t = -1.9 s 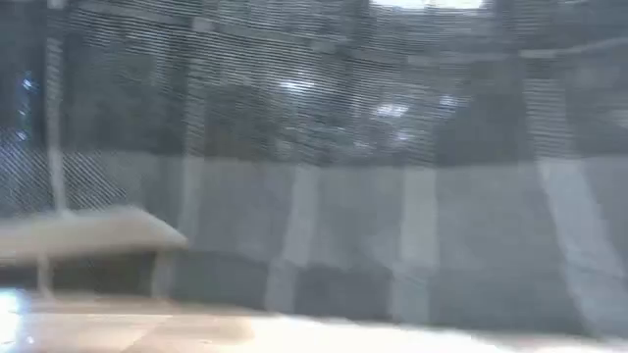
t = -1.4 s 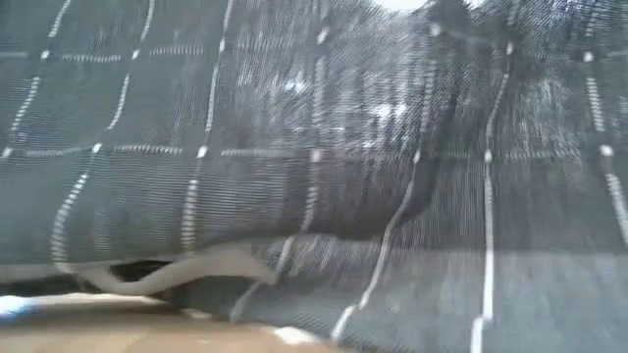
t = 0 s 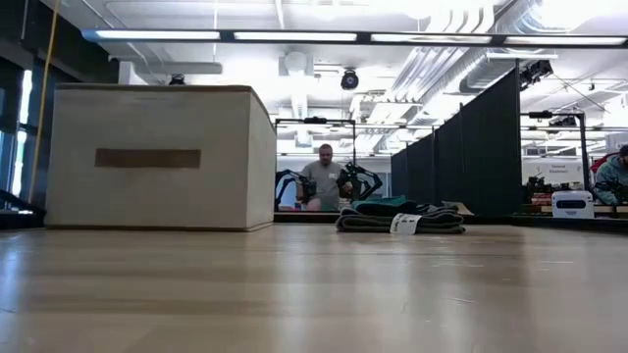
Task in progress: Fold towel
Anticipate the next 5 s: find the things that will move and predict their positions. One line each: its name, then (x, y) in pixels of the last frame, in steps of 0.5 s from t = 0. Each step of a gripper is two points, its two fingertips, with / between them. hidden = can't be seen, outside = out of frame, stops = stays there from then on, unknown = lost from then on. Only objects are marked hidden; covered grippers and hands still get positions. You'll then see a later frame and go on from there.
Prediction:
gray checked towel: hidden hidden (554, 103) (543, 107) (538, 108) (537, 108) (537, 108) (538, 108) (555, 127) (500, 149) (333, 135)
left gripper: outside outside outside (275, 12)/(339, 2) outside outside (282, 13)/(294, 1) (276, 18)/(285, 5) outside outside outside

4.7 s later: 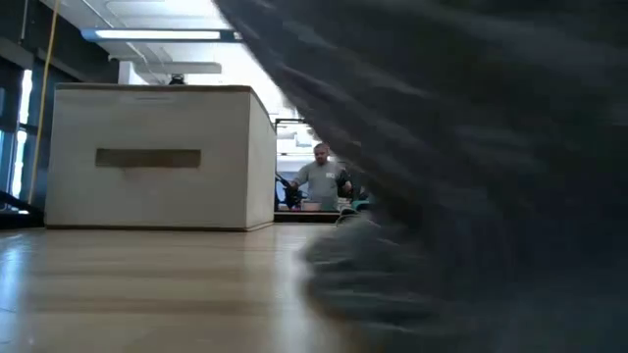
gray checked towel: (471, 157) (240, 120) (329, 129) (320, 159) (314, 176) (310, 178) (207, 138) (224, 120) (339, 142) (319, 172) (285, 168)

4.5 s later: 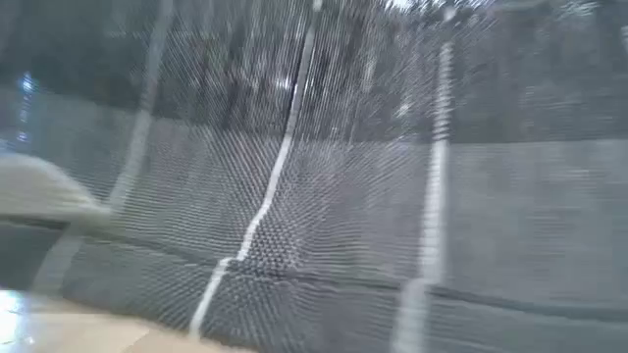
gray checked towel: (319, 172) (285, 168) (251, 164) (270, 151) (330, 138) (325, 156) (314, 176) (310, 178) (298, 189) (297, 201) (307, 201)

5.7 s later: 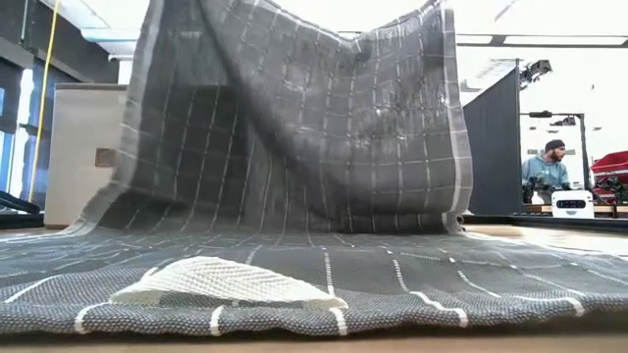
gray checked towel: (299, 201) (289, 186) (299, 216) (299, 216) (304, 282) (304, 283) (304, 284) (306, 284) (309, 285) stops
left gripper: outside outside outside outside outside outside outside (0, 243)/(0, 239) (5, 223)/(6, 218) (33, 187)/(38, 182) (60, 150)/(69, 146)
right gripper: outside (479, 4)/(475, 3) (553, 37)/(546, 35) outside outside outside outside (523, 240)/(516, 236) (615, 223)/(609, 217) (569, 169)/(562, 163) (523, 116)/(514, 110)

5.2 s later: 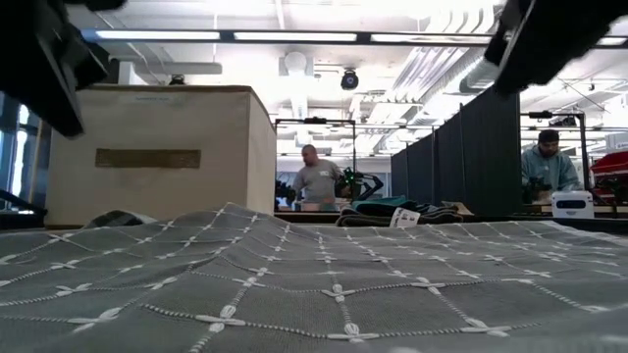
gray checked towel: (314, 286) (314, 286) (314, 286) (314, 286) (314, 286) (305, 280) (299, 277) stops
left gripper: (71, 135)/(81, 131) (59, 176)/(78, 163) (100, 196)/(145, 169) (121, 204)/(151, 187) (141, 212)/(157, 205) (114, 193)/(125, 191) (97, 177)/(107, 176) (90, 178)/(101, 176) (97, 177)/(108, 174) (82, 165)/(108, 154) (75, 197)/(122, 177)
right gripper: (504, 94)/(496, 88) (498, 241)/(486, 233) (496, 263)/(478, 253) (496, 262)/(478, 252) (496, 261)/(479, 251) (505, 262)/(489, 256) (513, 266)/(496, 262) (595, 279)/(575, 275) (622, 277)/(616, 273) (626, 277)/(623, 273) (626, 277)/(623, 274)

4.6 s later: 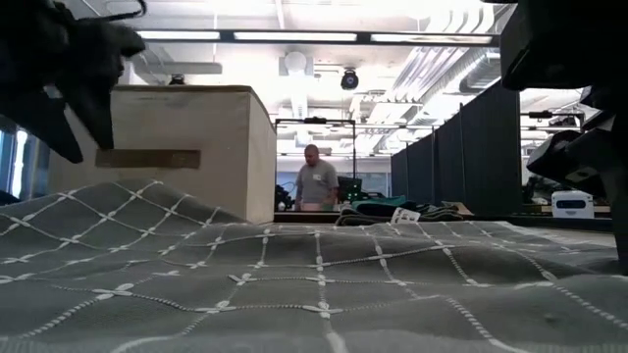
left gripper: (77, 162)/(108, 149) (75, 206)/(126, 184) (84, 221)/(129, 209) (100, 220)/(112, 216) (90, 208)/(102, 204) (55, 218)/(66, 214) (73, 193)/(88, 181) (92, 169)/(110, 149) (73, 198)/(92, 184) (57, 216)/(74, 211) (88, 142)/(100, 139)
right gripper: (626, 277)/(623, 274) (626, 277)/(623, 274) (626, 278)/(620, 274) (620, 279)/(604, 275) (620, 279)/(604, 275) (616, 278)/(601, 274) (547, 235)/(535, 230) (477, 191)/(469, 186) (453, 208)/(445, 204) (449, 223)/(442, 220) (482, 167)/(475, 165)

